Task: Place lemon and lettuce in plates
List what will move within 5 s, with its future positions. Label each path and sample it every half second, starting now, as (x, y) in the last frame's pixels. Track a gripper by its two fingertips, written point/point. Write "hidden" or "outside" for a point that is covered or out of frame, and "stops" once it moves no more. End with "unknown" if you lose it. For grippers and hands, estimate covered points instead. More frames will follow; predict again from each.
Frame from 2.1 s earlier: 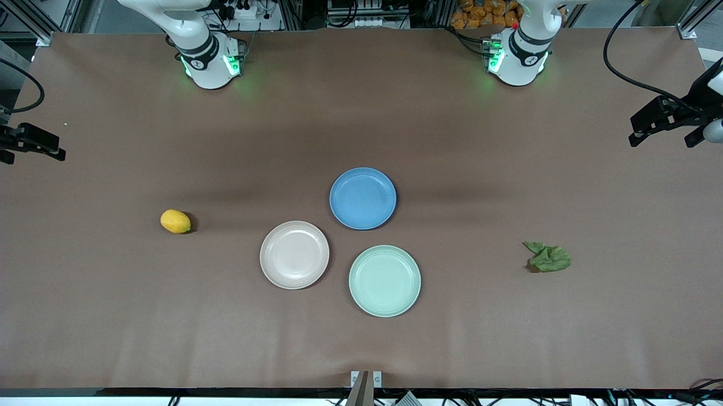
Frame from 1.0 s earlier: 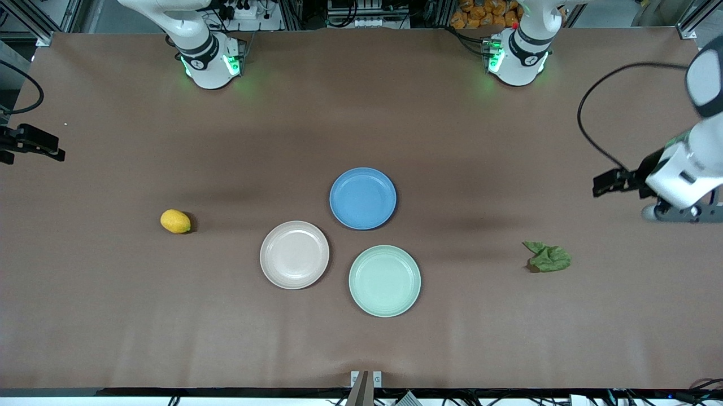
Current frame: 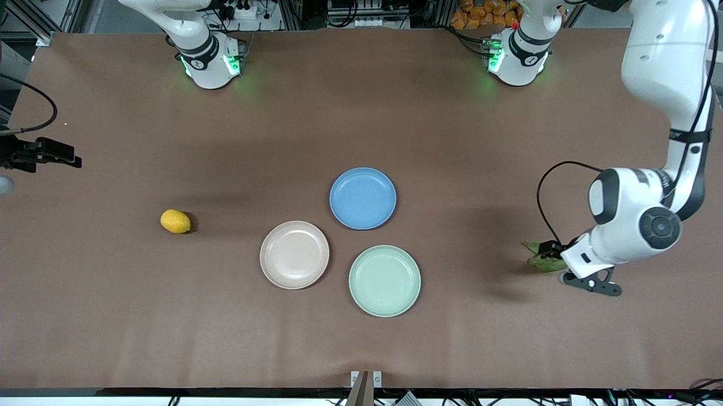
green lettuce leaf: (548, 257) (548, 257) (548, 257) (547, 257) (545, 256) (541, 257) (524, 256) hidden hidden (399, 266) (394, 274)
robot's left gripper: (543, 256)/(576, 265) (537, 261)/(569, 272) (532, 263)/(563, 274) (532, 264)/(555, 272) (535, 265)/(548, 270) (538, 269)/(540, 270) (521, 271)/(522, 271) (484, 267)/(485, 268) (416, 273)/(417, 274) (388, 274)/(390, 275) (378, 268)/(398, 281)
robot's right gripper: (37, 168)/(79, 163) (75, 202)/(113, 195) (99, 215)/(133, 202) (116, 223)/(147, 209) (138, 226)/(167, 212) (157, 227)/(184, 214) (165, 230)/(191, 217) (170, 228)/(195, 215) (169, 230)/(195, 216) (174, 229)/(191, 220) (172, 230)/(188, 221)

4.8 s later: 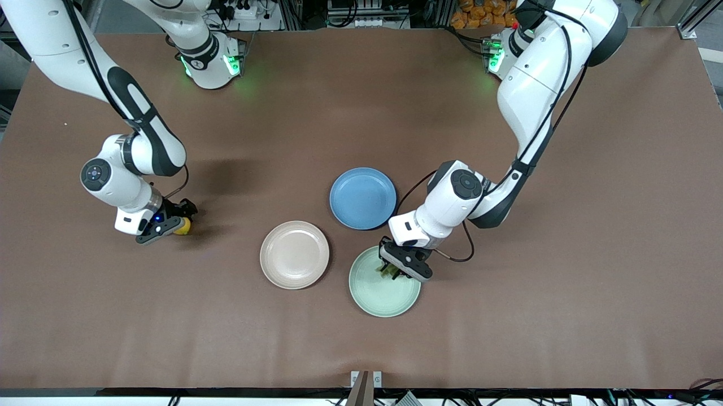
yellow lemon: (175, 223) (166, 230) (167, 236) (183, 243) (201, 253) (220, 258) (242, 260) (260, 261) (271, 262) stops
green lettuce leaf: (396, 267) (391, 282) stops
robot's left gripper: (381, 269)/(392, 276) (388, 264)/(416, 281) (456, 247)/(491, 261) (529, 228)/(568, 237) (577, 207)/(622, 212) (620, 184)/(669, 185) (630, 182)/(680, 181) (632, 175)/(683, 173) (629, 163)/(680, 163) (630, 161)/(680, 161) (623, 161)/(672, 162)
robot's right gripper: (174, 229)/(191, 220) (165, 233)/(182, 224) (161, 239)/(179, 230) (182, 244)/(200, 239) (196, 251)/(216, 249) (218, 257)/(237, 256) (241, 257)/(260, 257) (258, 259)/(277, 257) (268, 262)/(287, 260) (267, 262)/(287, 260) (258, 263)/(287, 260)

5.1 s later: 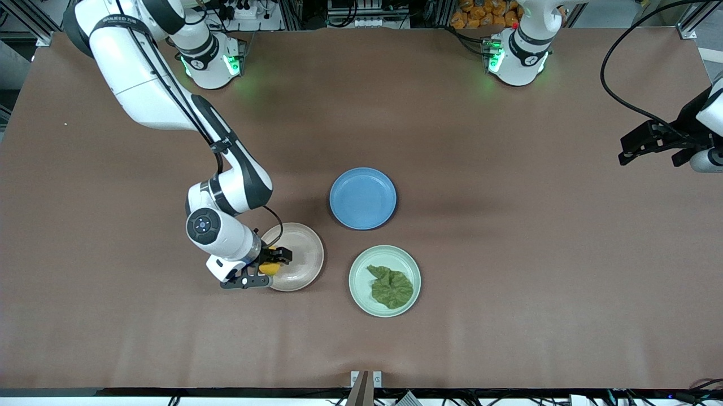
robot's right gripper: (257, 264)/(287, 261) (241, 258)/(272, 257) (222, 259)/(253, 261) (201, 260)/(232, 259) (178, 265)/(211, 261) (140, 268)/(176, 260) (118, 250)/(157, 242) (104, 217)/(144, 212) (77, 188)/(120, 184) (45, 170)/(92, 168) (24, 163)/(70, 162)

